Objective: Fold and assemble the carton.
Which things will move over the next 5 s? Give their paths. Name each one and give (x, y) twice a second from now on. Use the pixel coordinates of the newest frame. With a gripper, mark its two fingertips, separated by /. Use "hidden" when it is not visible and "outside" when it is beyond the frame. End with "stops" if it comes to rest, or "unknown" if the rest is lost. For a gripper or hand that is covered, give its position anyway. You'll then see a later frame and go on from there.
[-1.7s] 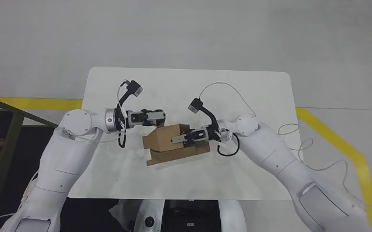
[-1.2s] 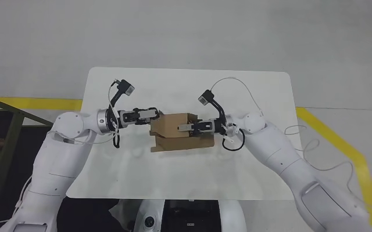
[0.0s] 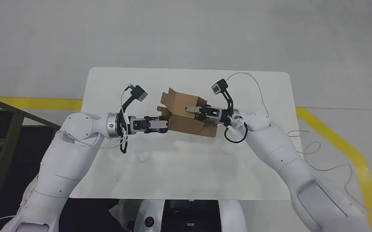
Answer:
brown cardboard carton: (185, 114) (183, 112) (180, 110) (178, 110) (177, 107) (175, 107) (178, 107) (185, 111) (190, 117) (191, 119) (196, 118)
robot's left gripper: (169, 124)/(167, 125) (174, 128)/(173, 129) (171, 124)/(170, 124) (169, 124)/(167, 123) (170, 125)/(168, 125) (168, 123)/(166, 122) (169, 124)/(166, 123) (164, 122)/(161, 119) (152, 118)/(150, 112) (150, 109)/(145, 115) (153, 108)/(147, 122)
robot's right gripper: (186, 108)/(186, 108) (185, 104)/(184, 105) (178, 108)/(178, 108) (177, 107)/(177, 107) (177, 106)/(177, 106) (173, 109)/(173, 109) (172, 109)/(172, 109) (184, 107)/(184, 107) (188, 118)/(188, 118) (191, 119)/(191, 119) (196, 114)/(196, 114)

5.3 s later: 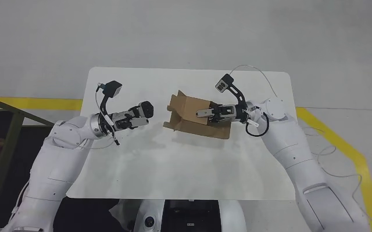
brown cardboard carton: (196, 117) (196, 117) (196, 117) (196, 117) (196, 117) (196, 118) (194, 119) (193, 121) (192, 120) stops
robot's left gripper: (153, 107)/(147, 122) (149, 91)/(149, 113) (159, 92)/(168, 124) (152, 94)/(157, 131) (152, 101)/(156, 139) (157, 107)/(159, 144) (172, 124)/(168, 161) (176, 126)/(170, 166) (177, 122)/(170, 162) (176, 119)/(170, 159) (176, 119)/(171, 158)
robot's right gripper: (196, 114)/(196, 114) (196, 114)/(196, 114) (196, 114)/(196, 114) (196, 114)/(196, 114) (196, 114)/(196, 114) (194, 115)/(194, 115) (194, 117)/(194, 118) (191, 119)/(191, 119) (189, 121)/(189, 121) (187, 124)/(187, 124) (187, 124)/(187, 124)

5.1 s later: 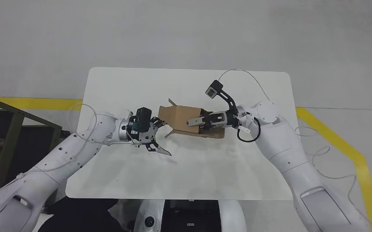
robot's left gripper: (176, 117)/(171, 157) (174, 115)/(170, 156) (176, 115)/(171, 156) (177, 116)/(174, 150) (176, 112)/(174, 147) (174, 114)/(173, 139) (172, 116)/(173, 130) (172, 118)/(172, 128) (172, 116)/(171, 122) (168, 110)/(167, 119) (169, 105)/(168, 131)

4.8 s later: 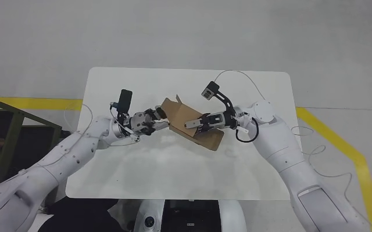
brown cardboard carton: (190, 124) (190, 124) (188, 127) (186, 129) (185, 130) (185, 131) (184, 132) (182, 142) (181, 146) stops
robot's left gripper: (170, 109)/(169, 125) (166, 101)/(166, 134) (163, 102)/(164, 127) (165, 103)/(165, 132) (165, 102)/(166, 130) (168, 104)/(168, 132) (163, 102)/(163, 129) (153, 93)/(155, 120) (158, 97)/(161, 120) (166, 106)/(167, 131) (162, 111)/(161, 136)
robot's right gripper: (185, 126)/(185, 126) (184, 126)/(184, 126) (182, 130)/(182, 130) (180, 132)/(180, 132) (179, 134)/(179, 134) (179, 135)/(179, 135) (179, 135)/(179, 135) (178, 145)/(178, 145) (173, 156)/(173, 156) (175, 155)/(175, 155) (176, 153)/(176, 153)

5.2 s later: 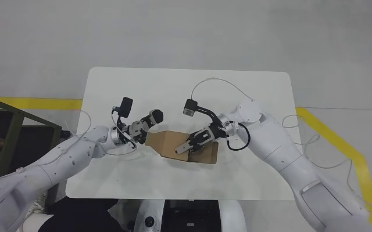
brown cardboard carton: (181, 147) (181, 147) (181, 148) (182, 146) (183, 144) (185, 141) (185, 140) (183, 142) (184, 141) (183, 144) (183, 145)
robot's left gripper: (162, 113)/(161, 140) (166, 113)/(164, 142) (167, 112)/(165, 141) (167, 111)/(165, 141) (169, 113)/(166, 143) (159, 107)/(158, 136) (160, 112)/(158, 143) (164, 111)/(162, 142) (163, 108)/(162, 138) (152, 101)/(153, 129) (166, 108)/(165, 137)
robot's right gripper: (176, 152)/(176, 152) (175, 153)/(175, 153) (175, 154)/(175, 154) (175, 153)/(175, 153) (175, 153)/(175, 153) (178, 147)/(178, 147) (181, 142)/(181, 142) (177, 147)/(177, 147) (177, 144)/(177, 144) (177, 149)/(177, 149) (177, 149)/(177, 149)

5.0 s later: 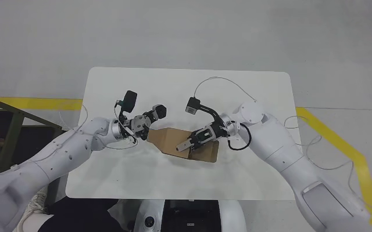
brown cardboard carton: (183, 145) (186, 140) stops
robot's left gripper: (166, 108)/(165, 137) (156, 105)/(157, 131) (154, 112)/(152, 127) (152, 116)/(145, 129) (160, 118)/(158, 132) (157, 116)/(158, 129) (162, 119)/(162, 133) (165, 119)/(165, 134) (164, 113)/(163, 126) (165, 113)/(163, 124) (167, 114)/(166, 125)
robot's right gripper: (177, 149)/(177, 149) (180, 144)/(180, 144) (181, 142)/(181, 142) (182, 142)/(182, 142) (180, 143)/(180, 143) (179, 143)/(179, 143) (179, 143)/(179, 143) (179, 140)/(179, 140) (179, 142)/(179, 142) stops

